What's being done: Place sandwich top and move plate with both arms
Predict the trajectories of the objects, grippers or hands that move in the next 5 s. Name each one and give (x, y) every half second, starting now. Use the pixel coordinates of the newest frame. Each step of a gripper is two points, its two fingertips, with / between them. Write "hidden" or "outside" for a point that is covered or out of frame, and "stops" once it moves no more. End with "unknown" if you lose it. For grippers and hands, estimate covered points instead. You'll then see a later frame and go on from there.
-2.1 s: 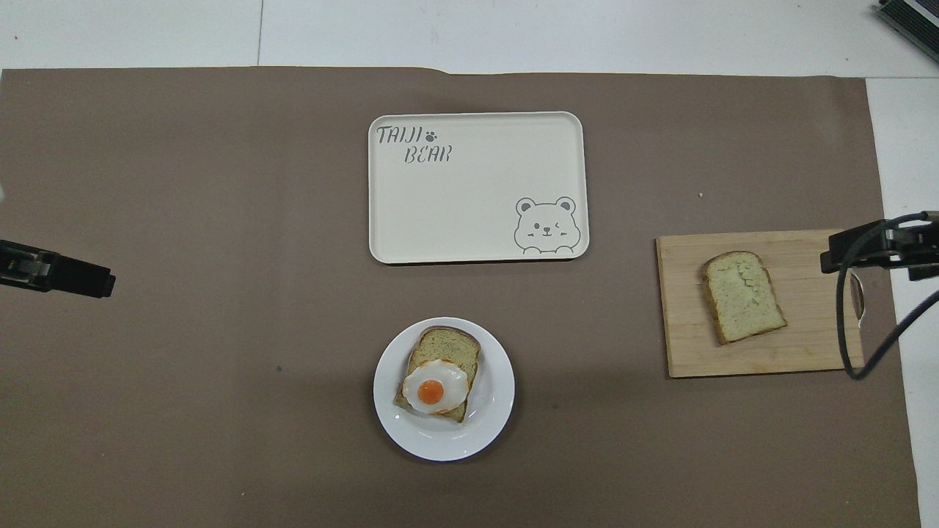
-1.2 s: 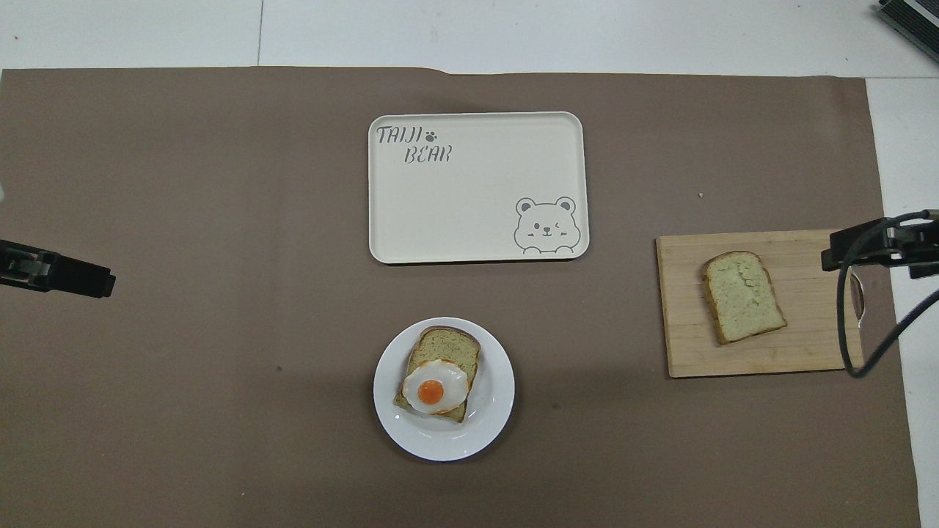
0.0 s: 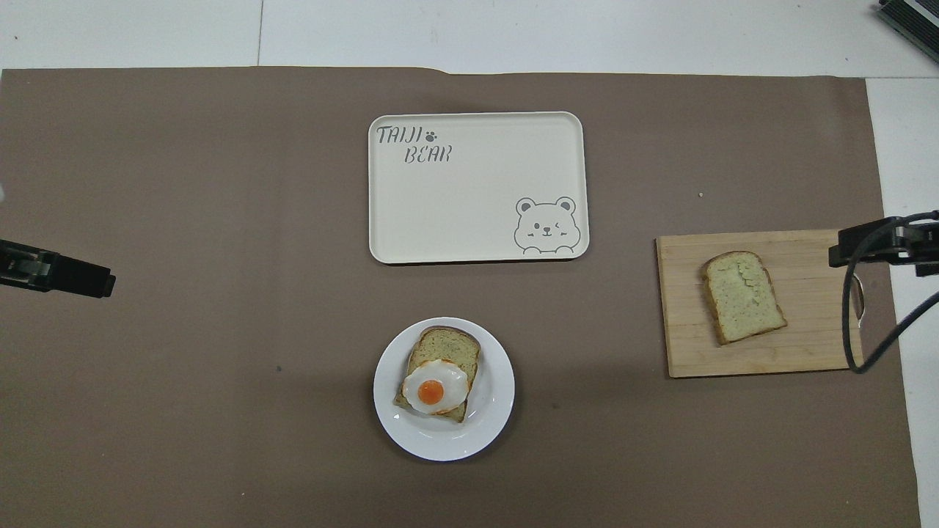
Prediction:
robot's right gripper: (918, 266)/(836, 257) (920, 267)/(838, 258) (919, 268)/(837, 259) (922, 281)/(842, 269) (901, 265)/(825, 253) (895, 263)/(819, 249) (892, 270)/(817, 256) (872, 279)/(802, 266) (847, 285)/(789, 283) (824, 291)/(771, 294) (798, 309)/(763, 311)

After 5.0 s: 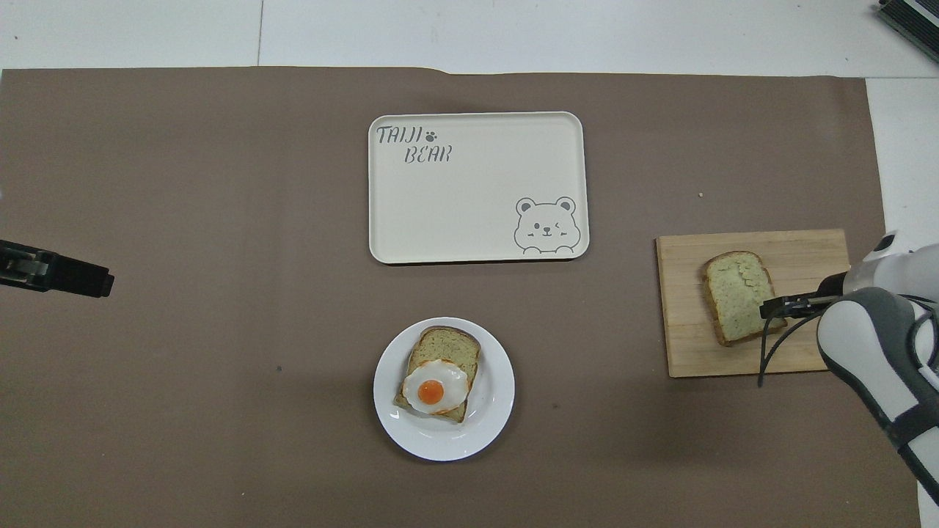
plain bread slice: (744, 296) (745, 296) (747, 296) (733, 291) (708, 283) (630, 274) (505, 291) (438, 341) (428, 359) stops
robot's left gripper: (101, 285)/(13, 269) (100, 285)/(12, 269) (100, 285)/(12, 269) (100, 285)/(12, 269) (100, 285)/(12, 269) (100, 285)/(12, 269) (100, 285)/(12, 270) (99, 284)/(11, 270) (100, 282)/(12, 267) (155, 283)/(82, 268) (273, 319)/(226, 305)
robot's right gripper: (798, 309)/(764, 311) (788, 308)/(766, 309) (776, 309)/(770, 310) (790, 309)/(786, 309) (754, 293)/(751, 294) (667, 286)/(664, 287) (532, 309)/(528, 309) (465, 363)/(461, 363) (479, 391)/(452, 389) (561, 359)/(502, 351) (665, 300)/(602, 295)

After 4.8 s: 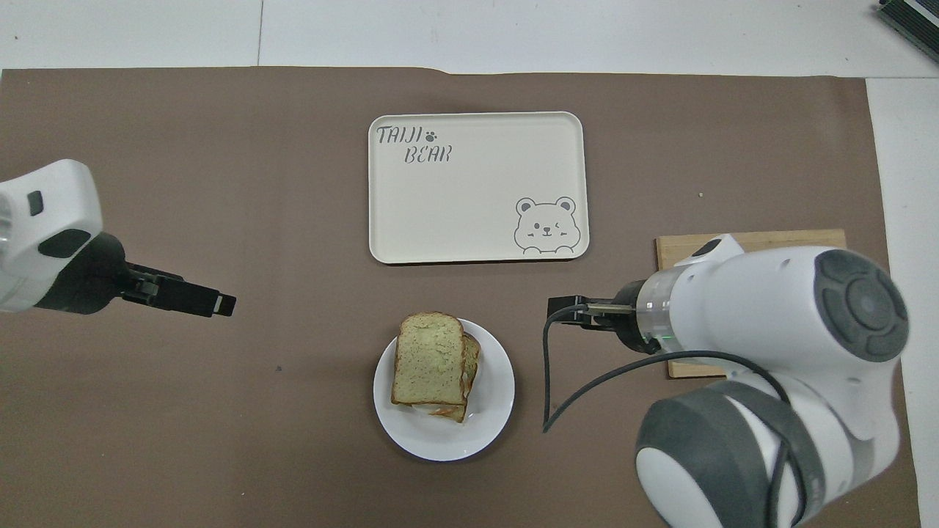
plain bread slice: (428, 359) (428, 359) (428, 359) (428, 359) (424, 355) (410, 344) (401, 295) (419, 196) (449, 146) (461, 152) (469, 162)
round white plate: (443, 389) (443, 389) (443, 389) (443, 389) (440, 386) (428, 375) (422, 324) (443, 223) (472, 171) (480, 178) (486, 187)
bread slice with fried egg: (439, 374) (439, 374) (439, 374) (439, 374) (436, 371) (422, 359) (414, 309) (433, 209) (461, 158) (471, 165) (477, 174)
robot's left gripper: (234, 306)/(181, 291) (318, 336)/(282, 322) (372, 351)/(342, 342) (392, 365)/(371, 359) (391, 365)/(388, 364) (389, 366)/(388, 366) (356, 311)/(356, 311) (380, 219)/(379, 219) (414, 162)/(413, 163) (423, 176)/(422, 176) (430, 182)/(428, 182)
robot's right gripper: (623, 320)/(561, 312) (758, 259)/(691, 265) (891, 261)/(813, 267) (903, 266)/(821, 267) stops

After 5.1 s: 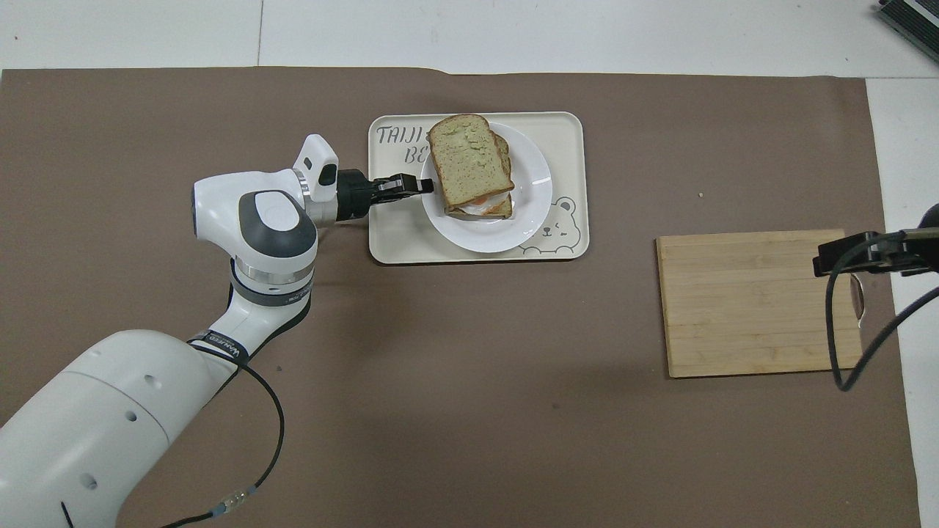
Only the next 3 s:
robot's left gripper: (431, 182)/(430, 182) (429, 176)/(414, 182) (380, 141)/(343, 146) (269, 146)/(214, 135) (80, 188)/(0, 170) (22, 224)/outside (7, 236)/outside

